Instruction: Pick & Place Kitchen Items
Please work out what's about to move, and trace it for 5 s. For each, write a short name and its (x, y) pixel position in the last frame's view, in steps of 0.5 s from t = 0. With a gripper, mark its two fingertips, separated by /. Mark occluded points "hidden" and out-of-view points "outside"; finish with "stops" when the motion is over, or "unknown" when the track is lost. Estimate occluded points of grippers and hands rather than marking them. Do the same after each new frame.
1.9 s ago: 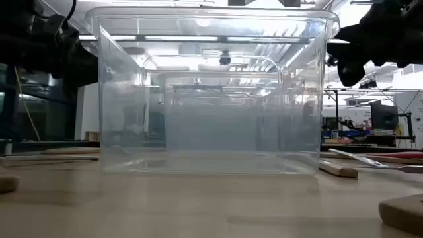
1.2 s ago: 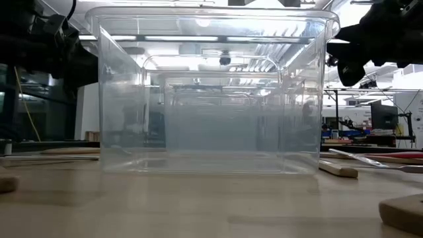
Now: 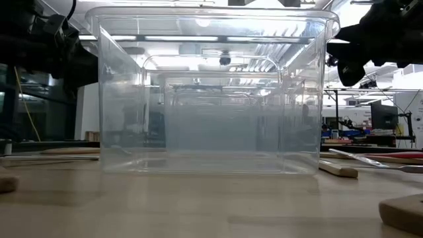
robot's right gripper: (328, 38)/(322, 47) (328, 38)/(322, 47) (328, 38)/(322, 47) (328, 38)/(322, 47) (328, 36)/(322, 48) (358, 15)/(352, 32) (375, 30)/(376, 47) (399, 4)/(398, 25) (410, 37)/(415, 53) outside outside

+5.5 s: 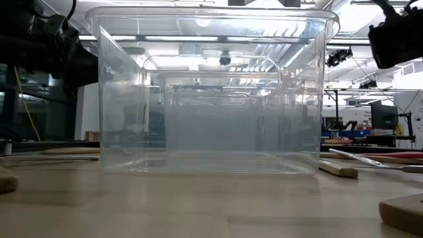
steel table knife: (402, 169) (402, 169) (402, 169) (402, 169) (402, 169) (402, 169) (401, 169) (401, 168) (404, 149) (402, 94) (393, 53)
light wooden utensil: (323, 165) (323, 165) (323, 165) (323, 165) (323, 165) (323, 165) (313, 165) (311, 165) stops
robot's right gripper: outside outside outside outside outside outside outside outside outside outside (382, 54)/(383, 55)

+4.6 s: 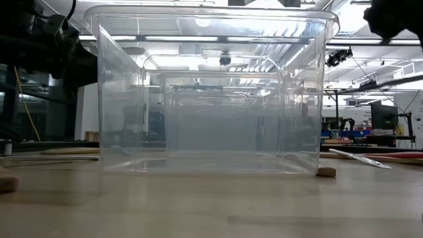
steel table knife: (402, 81) (390, 46) (340, 8) (294, 2) (270, 15) (252, 31) (232, 50) (230, 67) (231, 68) (227, 63) (230, 63)
robot's right gripper: outside (371, 47)/(372, 49) (320, 8)/(319, 11) outside (251, 22)/(251, 25) (248, 39)/(248, 41) (251, 57)/(252, 59) (253, 80)/(254, 81) (257, 80)/(257, 81) (254, 73)/(254, 75) (255, 74)/(255, 76)

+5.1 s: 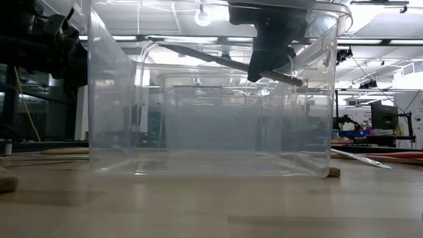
clear plastic bin: (211, 87) (219, 84) stops
steel table knife: (231, 63) (233, 166) stops
robot's right gripper: (255, 73)/(255, 76) (258, 66)/(257, 72) (265, 29)/(271, 43) (325, 63)/(338, 67) (336, 101)/(350, 103) (337, 125)/(356, 126) (339, 146)/(361, 146) (338, 149)/(361, 148) (337, 155)/(360, 154) (337, 155)/(360, 154) (340, 158)/(363, 158)

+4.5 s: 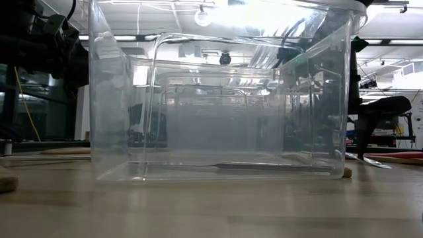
shiny silver knife: (358, 158) (356, 158) (353, 158) (350, 157) (354, 153) (353, 139) (352, 120) (352, 100) (346, 72) (325, 39) (298, 26)
robot's right gripper: (337, 155)/(360, 154) (340, 158)/(363, 158) (345, 158)/(357, 158) (352, 158)/(354, 158) (352, 154)/(354, 154) (350, 139)/(352, 140) (349, 124)/(351, 124) (349, 102)/(350, 103) (329, 67)/(329, 68) (305, 31)/(305, 32) (270, 9)/(270, 10)

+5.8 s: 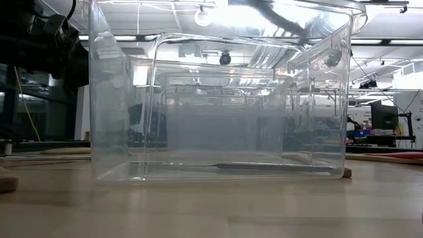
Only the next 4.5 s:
clear plastic bin: (220, 84) (220, 84) (223, 86) (228, 88) (232, 90) stops
steel table knife: (233, 166) (233, 166) (236, 165) (241, 164) (245, 163) stops
shiny silver knife: (272, 15) (241, 40) (234, 75) (233, 114) (232, 152) (231, 159) stops
light wooden utensil: (319, 165) (319, 165) (322, 165) (326, 165) (329, 165) stops
robot's right gripper: outside (222, 25)/(222, 27) (215, 72)/(215, 73) (225, 97)/(225, 98) (222, 97)/(223, 99) (217, 24)/(222, 36) (266, 34)/(273, 45) (300, 76)/(314, 82) (321, 99)/(342, 101) (361, 118)/(388, 118)

